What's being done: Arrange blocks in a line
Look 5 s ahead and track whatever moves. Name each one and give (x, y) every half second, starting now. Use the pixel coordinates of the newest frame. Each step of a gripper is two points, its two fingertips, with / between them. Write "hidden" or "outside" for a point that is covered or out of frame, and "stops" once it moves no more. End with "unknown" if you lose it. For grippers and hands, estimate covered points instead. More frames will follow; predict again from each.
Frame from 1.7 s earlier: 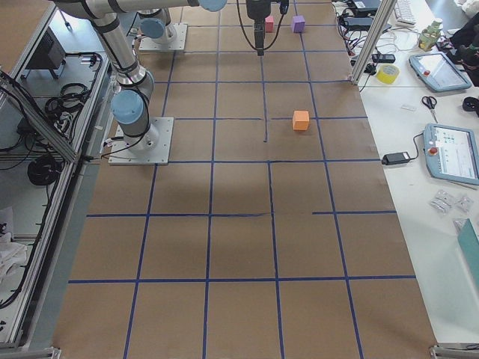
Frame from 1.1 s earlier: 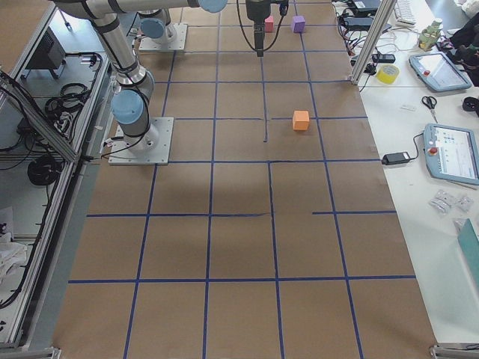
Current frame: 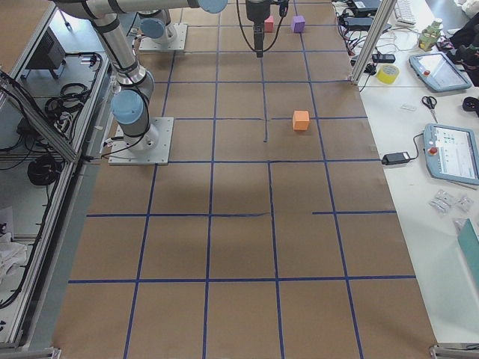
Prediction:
orange block: (301, 120) (301, 120) (301, 120) (301, 120) (301, 120) (301, 120) (303, 116) (304, 112) (303, 103) (295, 80) (292, 71)
robot's right gripper: (261, 42)/(260, 57) (261, 42)/(260, 57) (270, 46)/(269, 61) (291, 66)/(292, 81) (299, 93)/(301, 107) (299, 108)/(301, 122) (299, 113)/(300, 127) (300, 116)/(301, 125) (302, 97)/(304, 106) (293, 75)/(294, 83) (290, 68)/(291, 76)

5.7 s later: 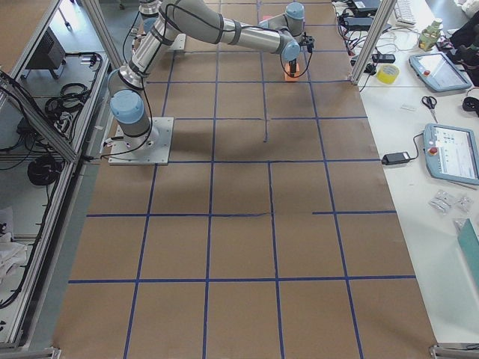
orange block: (292, 72) (292, 72) (292, 72) (292, 72) (292, 72) (292, 72) (293, 71) (296, 65) (295, 54) (292, 37) (289, 20)
robot's left gripper: outside outside outside (278, 21)/(280, 31) (286, 48)/(288, 56) (291, 59)/(294, 67) (290, 65)/(294, 74) (292, 67)/(294, 73) (299, 51)/(301, 56) (298, 31)/(301, 35) (291, 12)/(293, 16)
robot's right gripper: (291, 67)/(292, 77) (293, 54)/(295, 66) (282, 45)/(284, 58) (259, 45)/(260, 59) stops

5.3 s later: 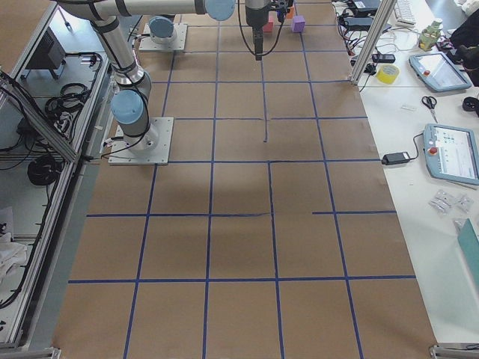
orange block: (287, 11) (286, 14) (284, 17) (283, 20) (282, 22) stops
robot's left gripper: (286, 10)/(287, 14) (284, 14)/(284, 18) (284, 16)/(284, 20) (283, 17)/(284, 22) (282, 20)/(283, 24) (281, 22)/(282, 27) (281, 21)/(282, 27) (281, 10)/(282, 18) outside outside outside

